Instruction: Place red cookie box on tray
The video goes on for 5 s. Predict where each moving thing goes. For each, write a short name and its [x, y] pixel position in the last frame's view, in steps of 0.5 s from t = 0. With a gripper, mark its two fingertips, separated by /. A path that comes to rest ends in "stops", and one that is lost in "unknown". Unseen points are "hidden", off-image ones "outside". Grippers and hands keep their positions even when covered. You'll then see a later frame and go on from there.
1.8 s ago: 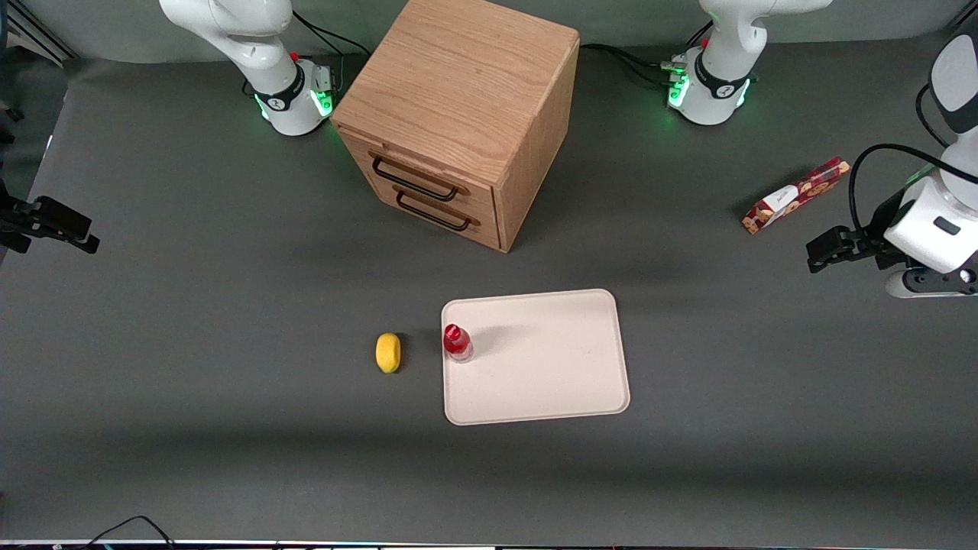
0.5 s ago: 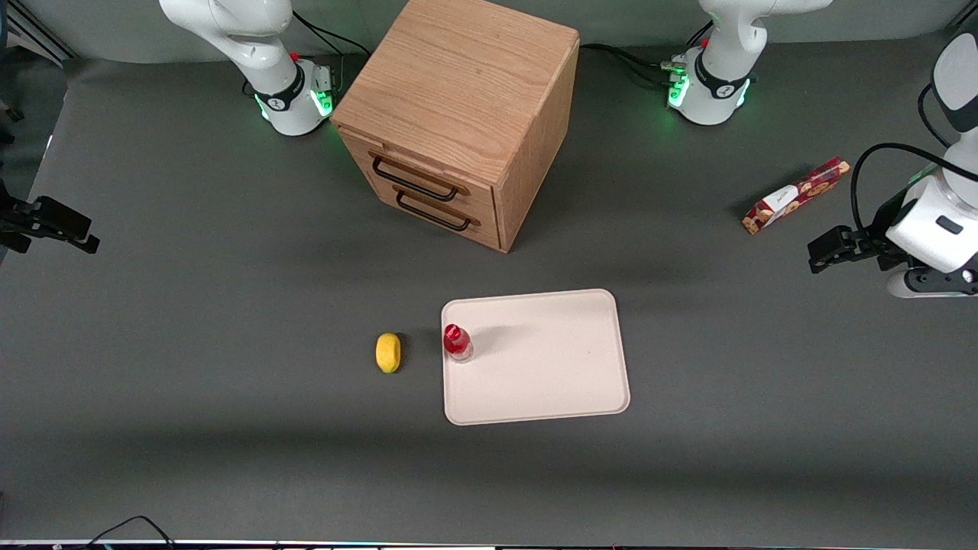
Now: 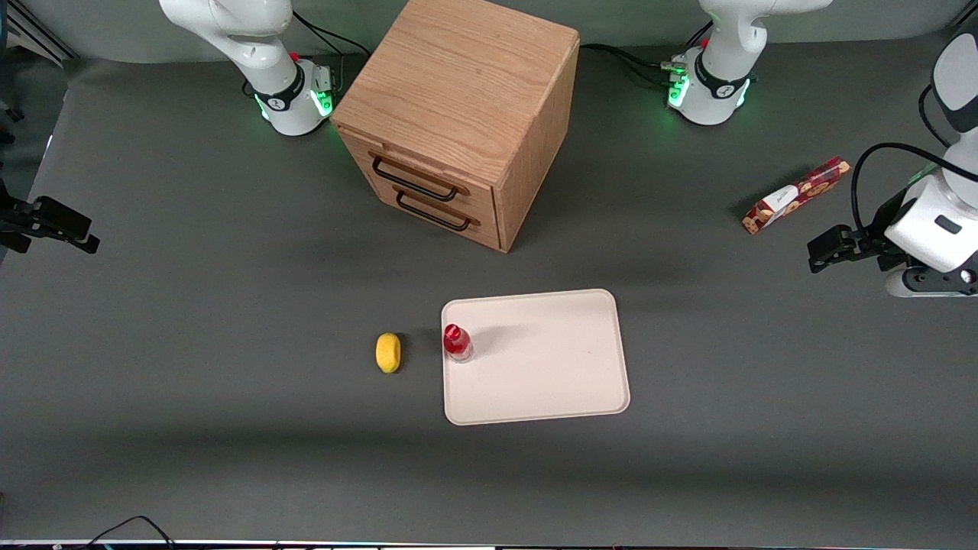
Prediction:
red cookie box: [795, 196] [795, 196] [795, 196] [795, 196] [795, 196] [795, 196] [795, 196] [795, 196] [797, 198] [813, 204] [884, 209]
gripper: [814, 267]/[877, 265] [829, 257]/[892, 267] [874, 234]/[926, 258] [848, 206]/[892, 232] [816, 190]/[854, 213] [803, 177]/[839, 199] [793, 176]/[828, 198] [783, 183]/[816, 205] [785, 192]/[804, 205] [801, 204]/[804, 206] [864, 218]/[867, 220]

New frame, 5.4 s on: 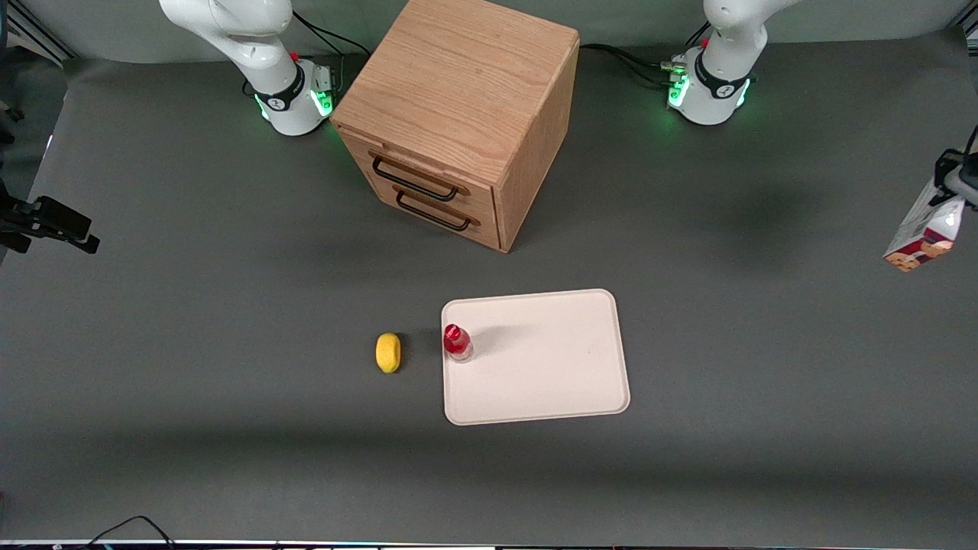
red cookie box: [938, 212] [910, 206] [799, 227] [694, 258] [625, 293] [598, 318] [589, 330] [591, 335] stops
gripper: [931, 203]/[936, 205] [904, 202]/[909, 204] [789, 226]/[793, 227] [668, 261]/[672, 261] [622, 299]/[626, 298] [588, 318]/[591, 318] [589, 335]/[592, 335] [586, 341]/[596, 340] [575, 352]/[615, 348] [592, 332]/[639, 328] [714, 268]/[776, 270]

